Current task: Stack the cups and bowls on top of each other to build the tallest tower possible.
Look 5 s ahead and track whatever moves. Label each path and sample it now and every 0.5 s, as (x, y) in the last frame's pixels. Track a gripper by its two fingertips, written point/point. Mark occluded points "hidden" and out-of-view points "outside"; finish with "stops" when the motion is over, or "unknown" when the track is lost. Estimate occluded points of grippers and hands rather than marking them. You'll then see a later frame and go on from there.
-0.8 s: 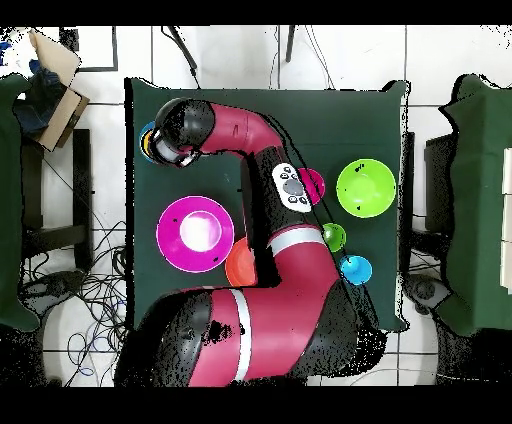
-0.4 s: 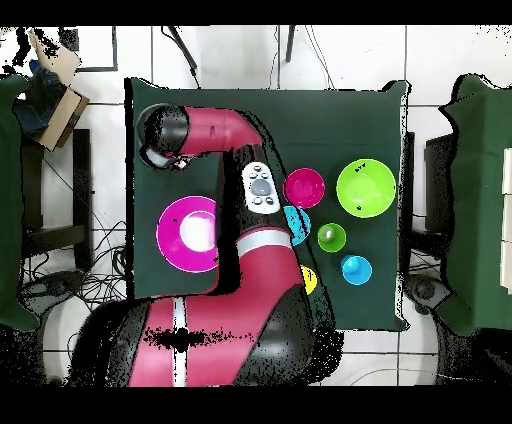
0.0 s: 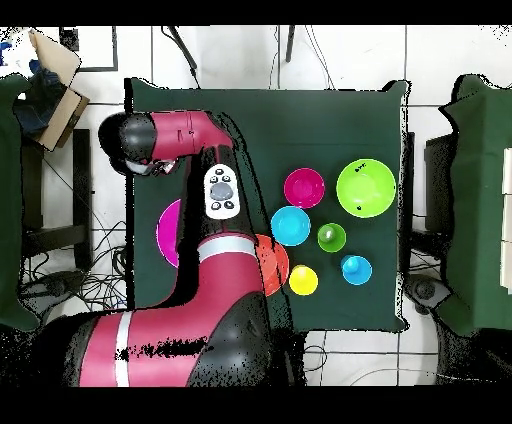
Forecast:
blue bowl: hidden hidden (167, 145) (168, 146) (172, 143) (186, 136) (202, 132) (214, 129) stops
gripper: (165, 159)/(165, 159) (176, 154)/(176, 154) (179, 150)/(179, 150) (174, 149)/(174, 149) (183, 145)/(183, 145) (200, 138)/(200, 138) (215, 134)/(215, 134) (232, 130)/(232, 130) (232, 130)/(232, 130) (229, 131)/(229, 131) (220, 133)/(220, 133)

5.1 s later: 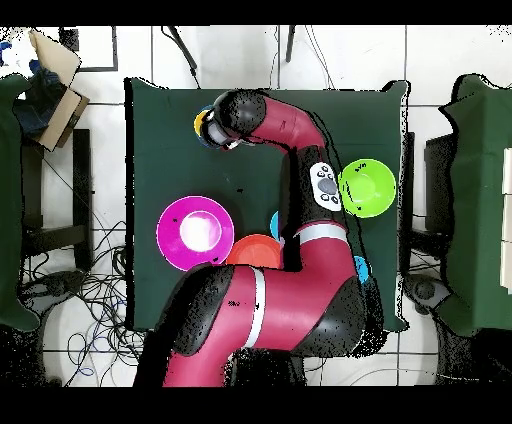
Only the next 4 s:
gripper: (217, 133)/(217, 133) (215, 134)/(215, 134) (214, 135)/(214, 135) (208, 131)/(218, 142) (208, 130)/(219, 142) (212, 131)/(222, 142) (212, 125)/(224, 136) (218, 118)/(230, 130) (224, 131)/(236, 143)

